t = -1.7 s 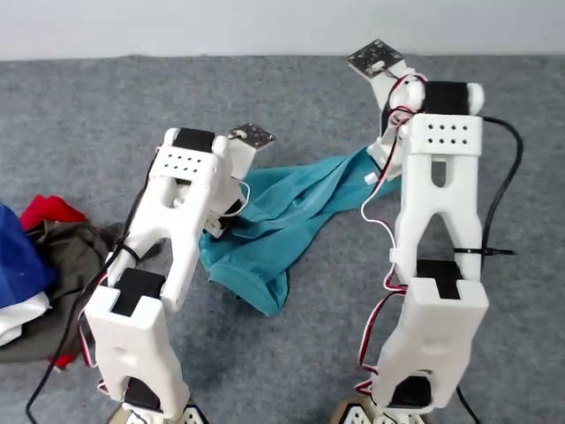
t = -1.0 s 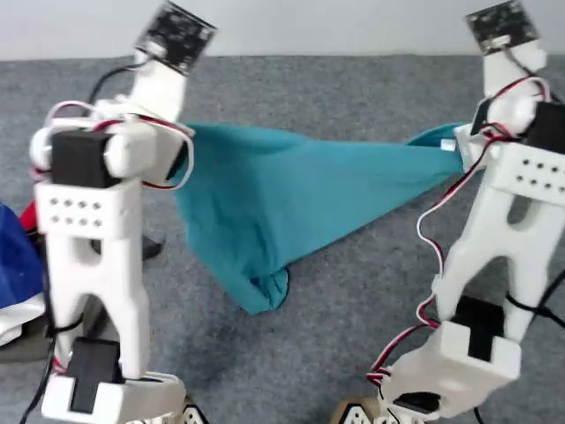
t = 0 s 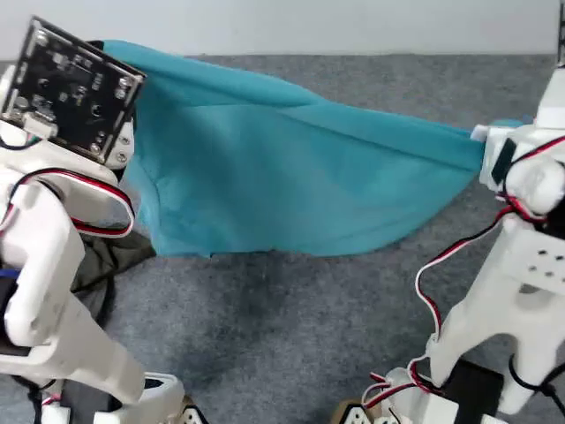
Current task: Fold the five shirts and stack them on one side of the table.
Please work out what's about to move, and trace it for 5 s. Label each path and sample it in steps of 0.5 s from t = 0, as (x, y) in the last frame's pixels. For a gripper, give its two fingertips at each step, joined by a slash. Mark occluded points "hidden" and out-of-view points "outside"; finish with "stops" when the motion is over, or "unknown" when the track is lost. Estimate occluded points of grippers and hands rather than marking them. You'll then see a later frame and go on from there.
teal T-shirt: (269, 161) (316, 202) (362, 243) (360, 248) (358, 252) stops
left gripper: (95, 44)/(103, 46) (127, 113)/(143, 123) (159, 181)/(184, 200) (224, 198)/(247, 215) (290, 214)/(310, 231) (314, 233)/(332, 247) (327, 245)/(334, 251) (325, 208)/(331, 213) (319, 216)/(335, 228) (317, 238)/(336, 253) (332, 243)/(338, 248)
right gripper: (494, 145)/(501, 145) (488, 176)/(493, 176) (481, 208)/(486, 208) (471, 240)/(476, 240) (461, 272)/(467, 272) (457, 284)/(463, 285) stops

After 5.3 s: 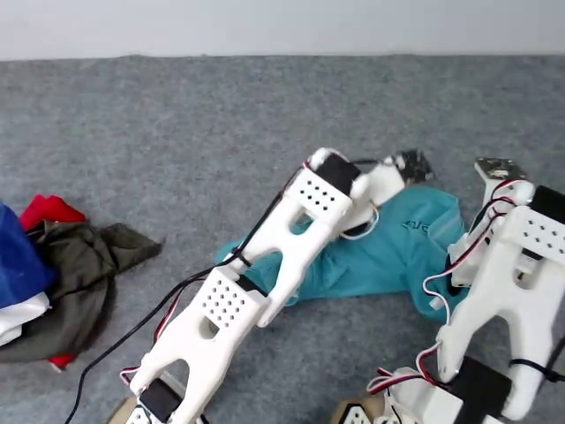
teal T-shirt: (357, 251) (353, 255) (349, 259) (349, 271) (340, 281) (335, 290) stops
left gripper: (335, 235)/(340, 238) (309, 240)/(314, 244) (282, 246)/(288, 249) (255, 274)/(269, 287) (252, 325)/(261, 352) (251, 330)/(261, 355) (252, 336)/(262, 361) (253, 342)/(263, 366) (255, 348)/(263, 371) (258, 357)/(262, 369) (254, 345)/(257, 350)
right gripper: (457, 284)/(463, 285) (443, 287)/(448, 288) (429, 290)/(434, 290) (417, 300)/(422, 300) (427, 299)/(433, 299) stops

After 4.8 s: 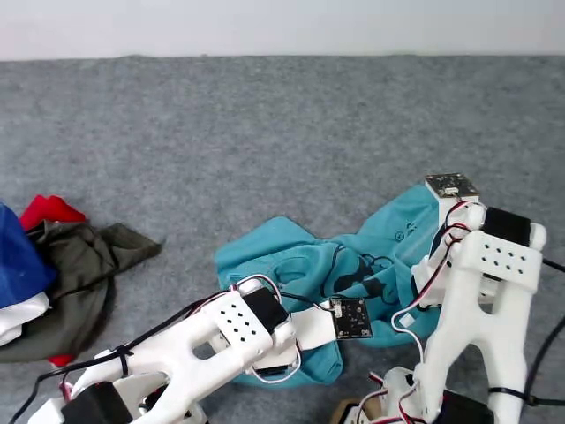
teal T-shirt: (335, 290) (336, 282) (333, 266) (310, 218) (287, 169) (269, 169) (282, 220) (326, 286) (322, 286) (326, 287) (329, 289)
left gripper: (260, 362)/(262, 367) (245, 319)/(248, 324) (216, 264)/(221, 269) (131, 160)/(138, 163) (46, 57)/(56, 57) (6, 34)/(11, 32) (19, 67)/(33, 59) (76, 111)/(115, 103) (164, 180)/(191, 203) (221, 202)/(244, 225) (222, 203)/(245, 226)
right gripper: (427, 302)/(433, 302) (428, 302)/(433, 302) (438, 286)/(443, 286) (486, 203)/(493, 203) (533, 120)/(542, 120) (554, 108)/(562, 108) (525, 171)/(533, 171) (461, 261)/(466, 261) (446, 283)/(452, 283) (465, 295)/(474, 294) (460, 313)/(482, 303)

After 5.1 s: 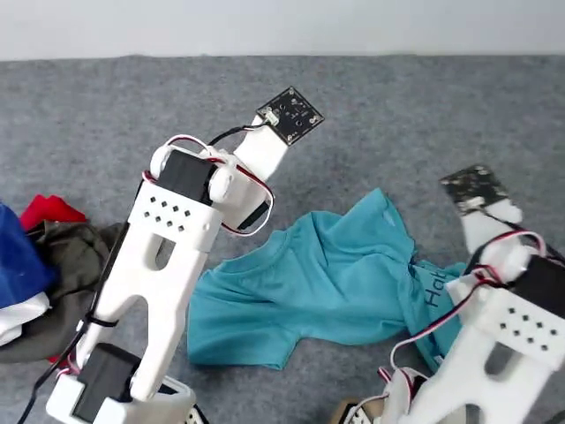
left gripper: (222, 203)/(245, 226) (222, 206)/(245, 229) (222, 206)/(245, 229) (222, 210)/(245, 233) (222, 214)/(244, 237) (222, 214)/(244, 237) (222, 214)/(244, 237) (222, 215)/(244, 238) (229, 215)/(251, 237) (265, 211)/(285, 231) (301, 206)/(320, 226)
right gripper: (459, 316)/(484, 305) (440, 346)/(464, 334) (446, 355)/(456, 349) (451, 347)/(457, 343) (453, 340)/(463, 334) (456, 345)/(475, 333) (464, 349)/(484, 336) (468, 347)/(484, 336) (470, 347)/(483, 337) (467, 348)/(476, 341) (463, 350)/(470, 345)

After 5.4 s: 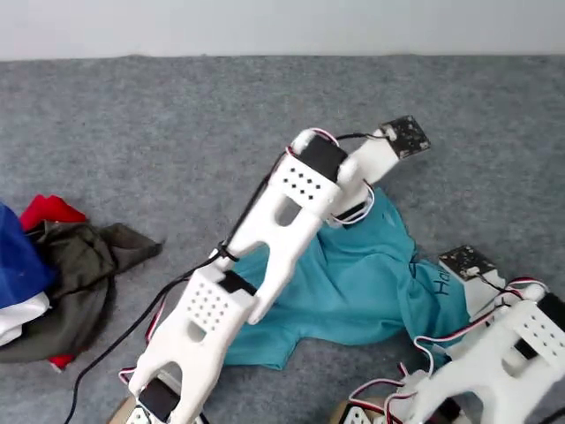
teal T-shirt: (335, 291) (335, 291) (334, 283) (327, 253) (309, 201) (295, 190) (282, 190) (290, 207) (297, 220) (302, 221) (300, 243)
left gripper: (330, 203)/(348, 221) (347, 218)/(355, 227) (346, 197)/(350, 201) (324, 108)/(329, 112) (240, 26)/(249, 29) (140, 32)/(149, 36) (39, 58)/(49, 64) (135, 55)/(143, 60) (212, 54)/(219, 58) (214, 70)/(219, 73) (218, 126)/(223, 130)
right gripper: (461, 352)/(465, 348) (461, 352)/(465, 348) (462, 348)/(467, 344) (489, 297)/(495, 293) (499, 225)/(505, 222) (523, 186)/(531, 183) (553, 155)/(561, 154) (506, 154)/(513, 151) (464, 145)/(470, 142) (445, 125)/(450, 122) (428, 169)/(433, 167)

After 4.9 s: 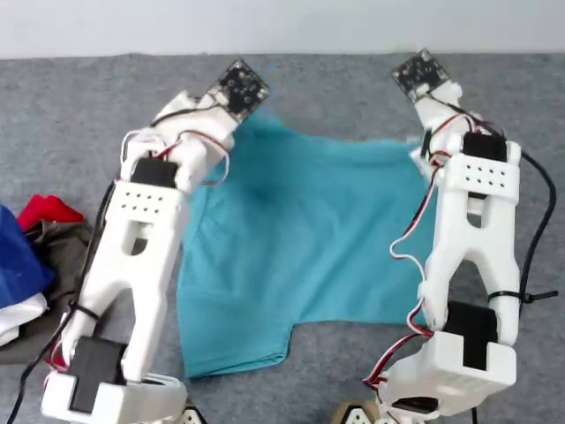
teal T-shirt: (300, 238) (299, 259) (299, 267) (299, 270) (300, 272) (300, 272) (300, 272) (300, 272) (294, 270) stops
left gripper: (221, 110)/(226, 114) (206, 189)/(211, 193) (198, 240)/(204, 243) (187, 262)/(197, 270) (164, 279)/(184, 298) (121, 285)/(145, 298) (69, 297)/(96, 301) (57, 300)/(85, 302) stops
right gripper: (429, 157)/(434, 155) (422, 218)/(427, 215) (412, 270)/(417, 267) (417, 276)/(425, 272) (412, 280)/(430, 270) (381, 266)/(400, 256) (325, 257)/(344, 245) (254, 241)/(271, 225) (198, 228)/(214, 212) (213, 223)/(229, 207) (269, 229)/(286, 217)

